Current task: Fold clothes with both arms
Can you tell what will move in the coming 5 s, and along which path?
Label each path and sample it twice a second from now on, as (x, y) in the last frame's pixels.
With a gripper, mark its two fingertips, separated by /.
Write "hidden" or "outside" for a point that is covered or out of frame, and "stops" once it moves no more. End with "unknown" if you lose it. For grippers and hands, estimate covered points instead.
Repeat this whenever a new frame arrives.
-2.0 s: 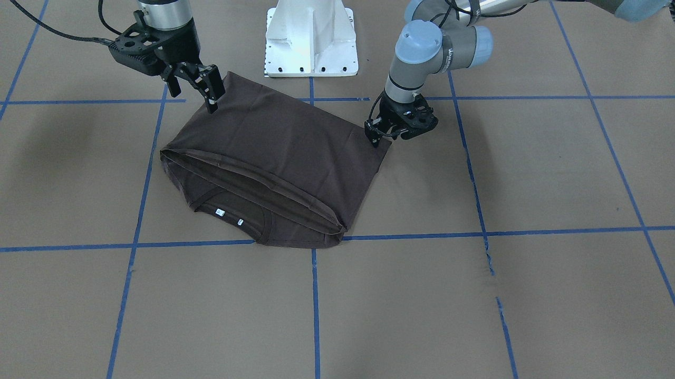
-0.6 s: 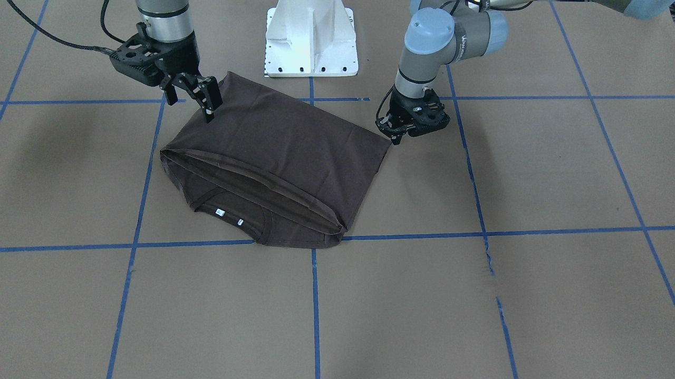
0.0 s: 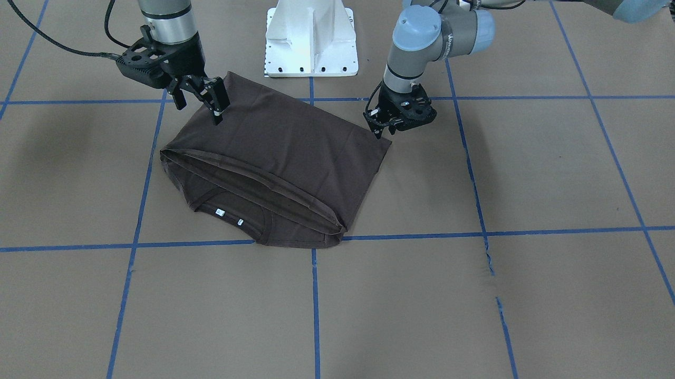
dark brown T-shirt: (274, 164) (274, 164) (274, 164) (274, 164) (275, 164) (283, 169) (298, 182) (308, 208) (318, 230) stops
robot's left gripper: (390, 135)/(377, 139) (390, 137)/(376, 141) (391, 139)/(378, 143) (391, 141)/(379, 145) (388, 143)/(381, 145) (382, 142)/(381, 142) (405, 183)/(404, 183) (402, 271)/(401, 272) (403, 307)/(396, 309) (413, 278)/(390, 283) (425, 250)/(404, 252)
robot's right gripper: (217, 123)/(183, 109) (220, 129)/(188, 116) (219, 130)/(187, 117) (219, 130)/(186, 118) (218, 130)/(186, 117) (218, 131)/(185, 118) (220, 134)/(187, 121) (230, 133)/(197, 123) (243, 143)/(211, 134) (271, 139)/(238, 132) (284, 135)/(249, 136)

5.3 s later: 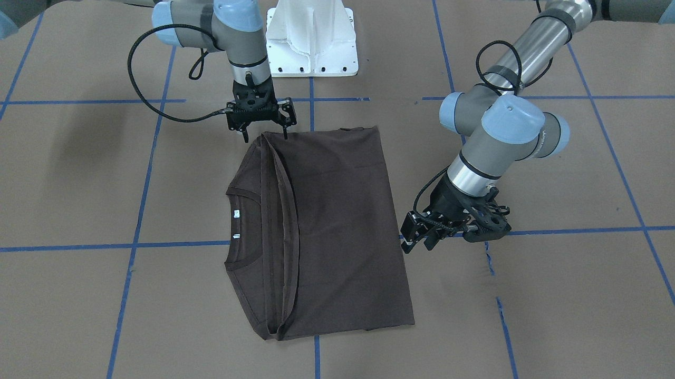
robot's right gripper: (289, 148)/(253, 154) (282, 163)/(247, 170) (252, 170)/(216, 178) (264, 170)/(227, 177) (281, 198)/(244, 204) (247, 243)/(207, 249) (262, 207)/(224, 208) (278, 148)/(252, 143) (269, 142)/(250, 136) (268, 141)/(263, 140) (270, 146)/(255, 141)

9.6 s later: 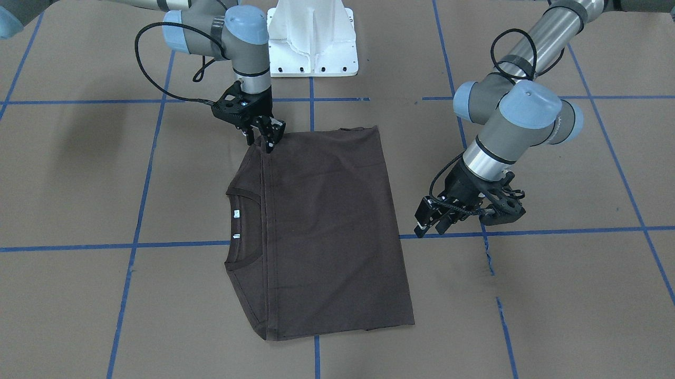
dark brown T-shirt: (320, 234) (317, 227) (314, 221) (311, 216) (309, 212) (308, 210) (308, 209) (307, 209) (306, 211) (304, 212) (303, 217)
robot's left gripper: (437, 233)/(417, 236) (437, 233)/(417, 235) (425, 218)/(405, 220) (392, 150)/(375, 151) (382, 123)/(367, 126) (377, 120)/(364, 122) (369, 120)/(369, 120) (361, 96)/(360, 96) (354, 95)/(353, 95) (364, 147)/(364, 147) (375, 225)/(374, 225)
robot's right gripper: (268, 153)/(253, 146) (263, 150)/(262, 149) (264, 143)/(263, 142) (261, 126)/(260, 125) (261, 122)/(260, 122) (262, 122)/(260, 122) (262, 122)/(261, 121) (260, 106)/(259, 105) (254, 115)/(253, 114) (252, 169)/(250, 168) (254, 239)/(253, 238)

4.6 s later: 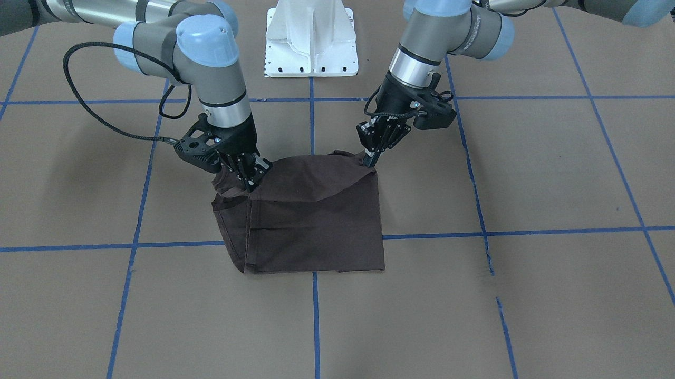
dark brown T-shirt: (304, 213) (303, 219) (303, 226) (303, 232) stops
robot's left gripper: (367, 164)/(367, 164) (388, 253)/(386, 254) (445, 262)/(412, 266) (507, 233)/(466, 227) outside/(628, 202) outside outside outside stops
robot's right gripper: (251, 185)/(250, 184) (253, 264)/(251, 263) (242, 312)/(210, 301) (133, 307)/(89, 302) outside outside outside outside outside outside outside

